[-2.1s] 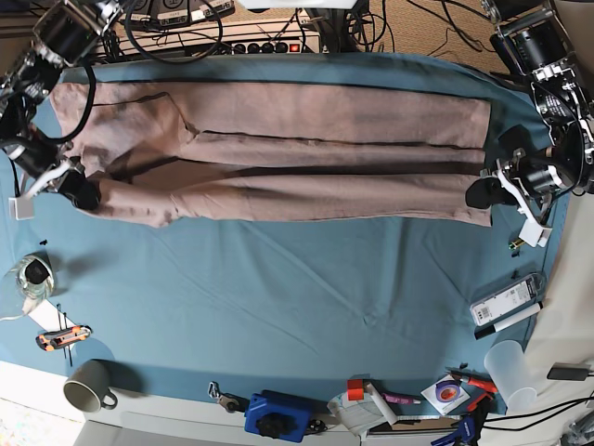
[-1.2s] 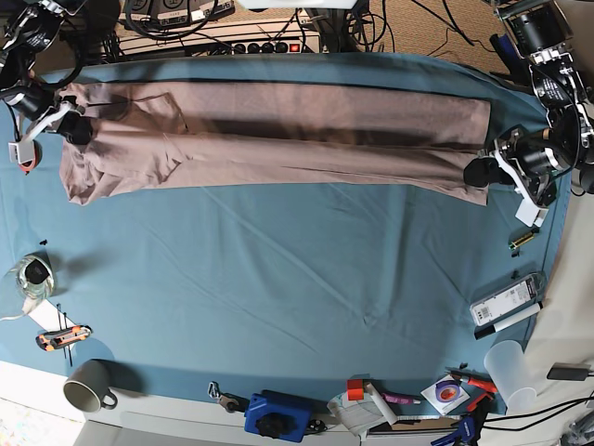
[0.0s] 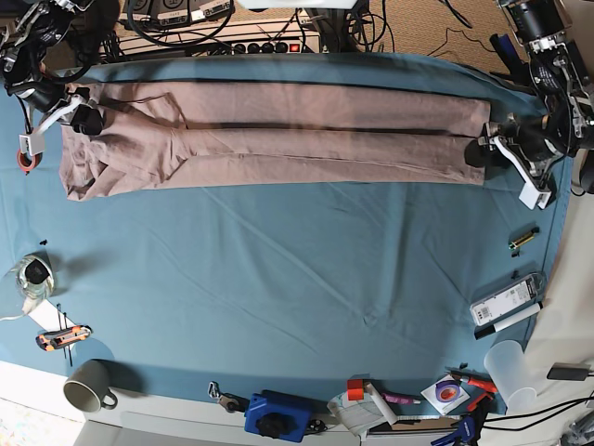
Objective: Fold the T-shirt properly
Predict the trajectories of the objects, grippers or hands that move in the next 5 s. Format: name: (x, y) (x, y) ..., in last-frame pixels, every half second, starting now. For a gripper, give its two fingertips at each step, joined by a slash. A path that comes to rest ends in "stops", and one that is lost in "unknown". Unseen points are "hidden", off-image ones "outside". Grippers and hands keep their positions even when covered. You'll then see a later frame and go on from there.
dusty pink T-shirt: (264, 136) (264, 136) (262, 136) (260, 137) (235, 136) (211, 137) (198, 138) (193, 138) stops
robot's left gripper: (493, 165)/(469, 164) (475, 166)/(452, 166) (460, 160)/(457, 160) (458, 180)/(455, 179) (398, 169)/(395, 167) (282, 171)/(279, 167) (226, 168)/(224, 165) (217, 182)/(204, 166) (254, 193)/(234, 172) (292, 195)/(274, 182) (283, 183)/(266, 170)
robot's right gripper: (104, 123)/(97, 122) (104, 123)/(97, 122) (104, 123)/(97, 122) (101, 130)/(94, 129) (101, 132)/(94, 131) (100, 132)/(93, 131) (100, 132)/(93, 131) (100, 132)/(93, 131) (97, 136)/(90, 136) (50, 154)/(43, 153) (51, 140)/(31, 138)

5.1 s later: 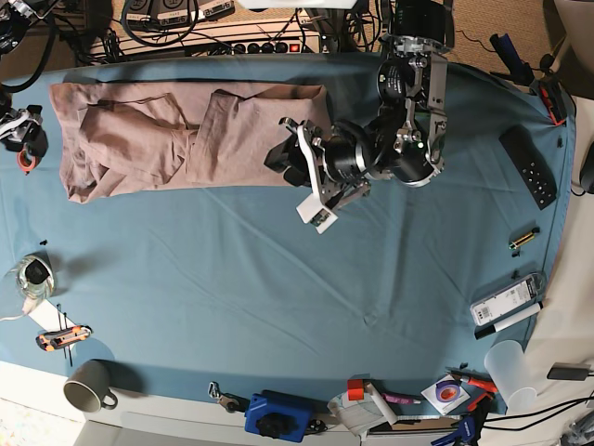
dusty pink T-shirt: (190, 138) (190, 138) (190, 138) (190, 138) (190, 137) (190, 137) (199, 138) (207, 139) (226, 145) (249, 150) (253, 147)
robot's left gripper: (283, 180)/(267, 167) (283, 176)/(266, 163) (283, 176)/(266, 163) (283, 176)/(266, 163) (282, 178)/(266, 165) (281, 180)/(264, 166) (282, 185)/(266, 172) (389, 196)/(373, 187) (461, 200)/(443, 188) (467, 192)/(450, 180) (467, 191)/(450, 179)
robot's right gripper: (49, 144)/(28, 142) (52, 153)/(43, 143) (84, 148)/(72, 141) (94, 148)/(83, 141) (115, 155)/(108, 146) (112, 139)/(111, 138) (94, 147)/(92, 147) (135, 163)/(132, 164) (203, 159)/(200, 160) (295, 169)/(292, 172) (295, 143)/(290, 148)

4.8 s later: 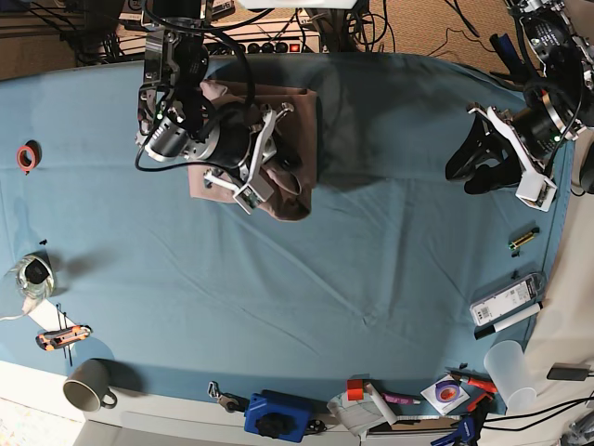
dusty pink T-shirt: (252, 147) (253, 148) (248, 142) (248, 143) (248, 143) (248, 143) (249, 142) (251, 138) (257, 133) (259, 134) (257, 141)
robot's left gripper: (467, 191)/(450, 179) (467, 186)/(450, 174) (466, 178)/(448, 166) (462, 176)/(444, 164) (456, 174)/(439, 163) (456, 174)/(439, 163) (456, 178)/(439, 167) stops
robot's right gripper: (295, 153)/(290, 158) (294, 152)/(289, 158) (271, 136)/(259, 148) (280, 190)/(264, 205) (240, 212)/(229, 220) (161, 194)/(161, 195) (211, 164)/(211, 165) (230, 155)/(230, 155) (221, 157)/(221, 157) (256, 126)/(255, 126) (255, 167)/(255, 168)

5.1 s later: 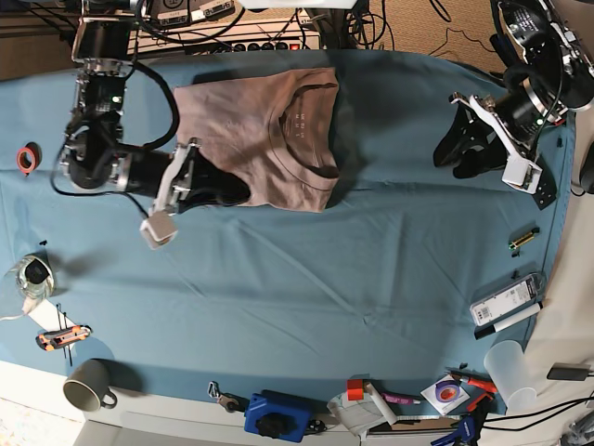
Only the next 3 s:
robot's left gripper: (456, 176)/(438, 167) (464, 145)/(464, 145) (487, 94)/(487, 94) (484, 18)/(483, 17) outside outside outside
robot's right gripper: (248, 182)/(247, 183) (179, 142)/(179, 142) (165, 63)/(164, 64) outside outside outside (217, 29)/(217, 29)

